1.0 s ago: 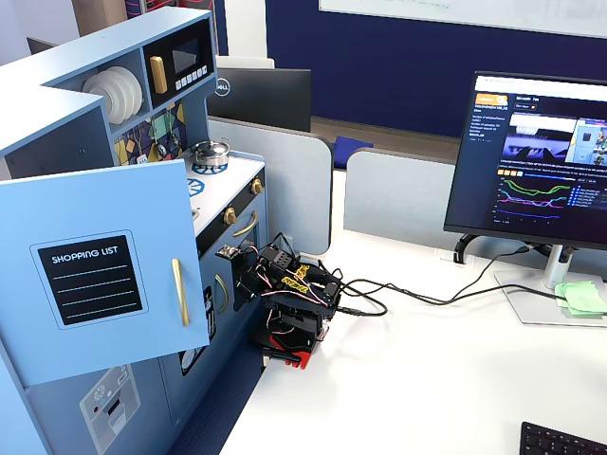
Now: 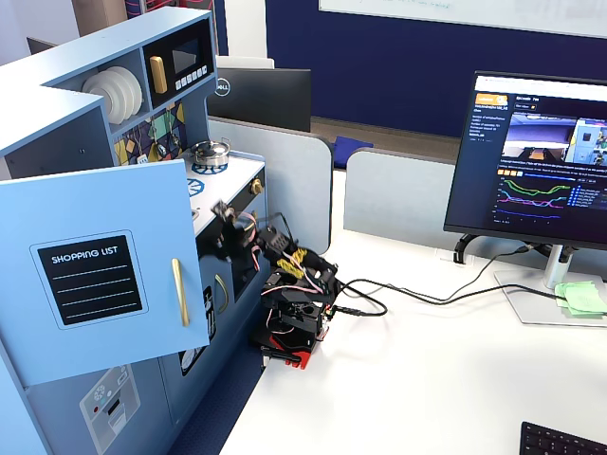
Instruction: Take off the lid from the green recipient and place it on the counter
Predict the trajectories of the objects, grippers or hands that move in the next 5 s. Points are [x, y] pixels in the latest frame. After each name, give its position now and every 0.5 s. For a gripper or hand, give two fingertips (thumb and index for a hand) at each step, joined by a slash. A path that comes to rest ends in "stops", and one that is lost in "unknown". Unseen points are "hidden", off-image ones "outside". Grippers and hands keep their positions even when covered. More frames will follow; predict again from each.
green lid: hidden hidden hidden hidden hidden hidden [181, 145] [188, 157] [195, 175] [195, 184] [196, 187]
black robot gripper: [193, 260]/[195, 255] [183, 238]/[186, 229] [173, 216]/[177, 204] [169, 203]/[173, 192] [168, 198]/[172, 190] [168, 192]/[171, 188] [185, 165]/[189, 161] [198, 166]/[202, 162] [200, 182]/[205, 179] [200, 190]/[204, 186] [198, 191]/[208, 185]
human hand: outside outside outside outside outside outside outside [602, 376]/[598, 358] [587, 384]/[586, 364] [574, 392]/[576, 370] [571, 393]/[578, 373]

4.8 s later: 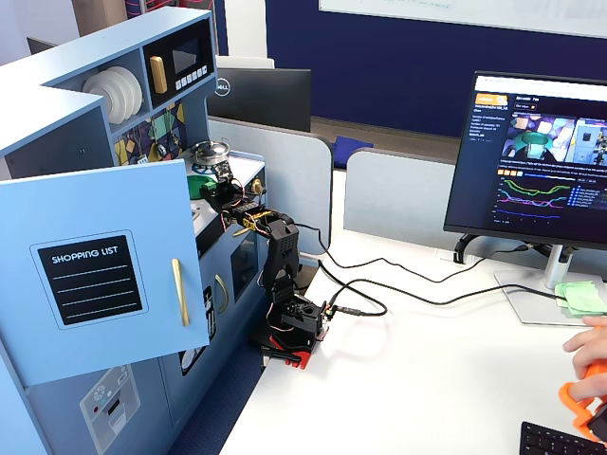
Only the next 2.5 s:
black robot gripper: [200, 192]/[205, 188] [194, 190]/[212, 182] [219, 271]/[226, 264] [233, 310]/[237, 306] [236, 316]/[238, 313] [236, 316]/[238, 313]

